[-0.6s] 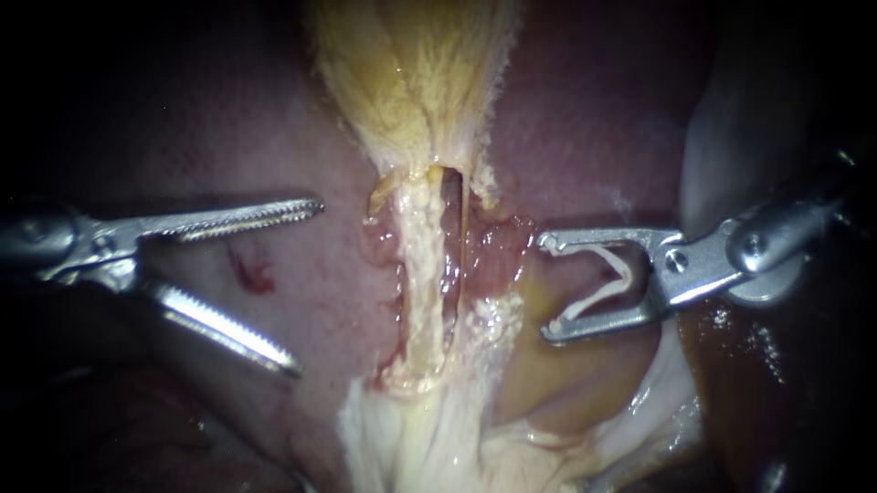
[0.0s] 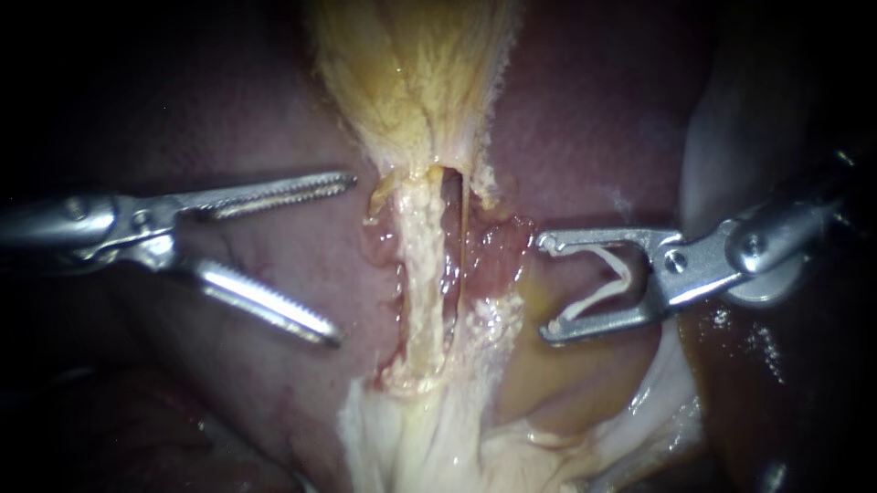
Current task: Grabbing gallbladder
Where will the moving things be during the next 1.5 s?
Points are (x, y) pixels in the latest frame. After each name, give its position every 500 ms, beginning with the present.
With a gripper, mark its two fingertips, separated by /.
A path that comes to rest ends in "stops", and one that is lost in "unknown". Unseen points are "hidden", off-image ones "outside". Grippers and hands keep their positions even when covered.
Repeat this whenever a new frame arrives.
left gripper: (354, 179)/(340, 341) (384, 130)/(391, 271) (410, 155)/(417, 200) (397, 170)/(393, 197)

